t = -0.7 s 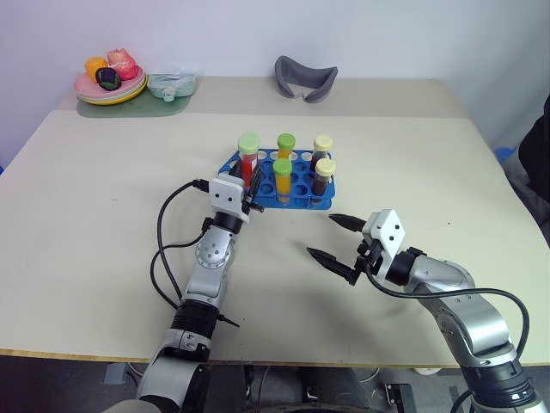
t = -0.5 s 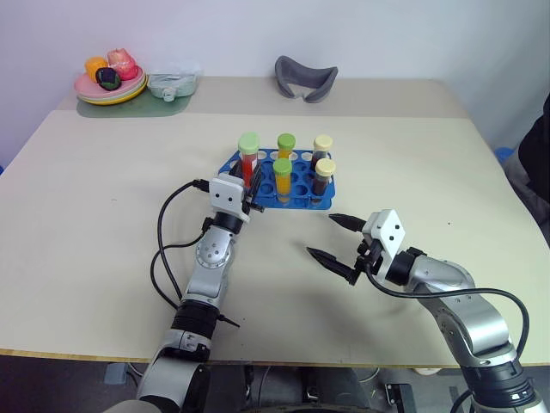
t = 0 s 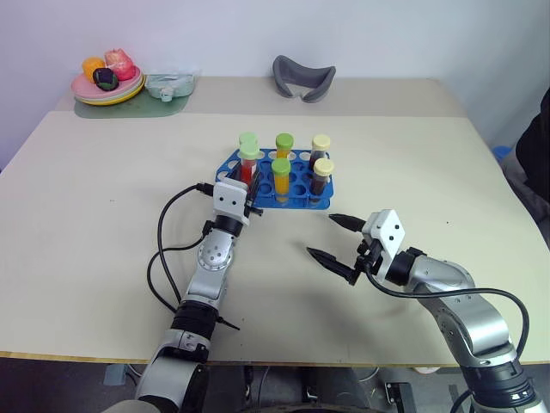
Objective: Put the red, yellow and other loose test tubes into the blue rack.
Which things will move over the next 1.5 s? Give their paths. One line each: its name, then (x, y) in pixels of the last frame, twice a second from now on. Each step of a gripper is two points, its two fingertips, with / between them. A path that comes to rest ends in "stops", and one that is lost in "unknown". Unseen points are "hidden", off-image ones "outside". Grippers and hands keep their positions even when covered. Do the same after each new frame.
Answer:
left gripper: (240, 162)/(260, 168) (227, 157)/(267, 172) (182, 176)/(223, 192) (146, 206)/(183, 225)
right gripper: (328, 216)/(306, 248) (327, 216)/(305, 248) (353, 214)/(329, 245) (382, 215)/(357, 244)

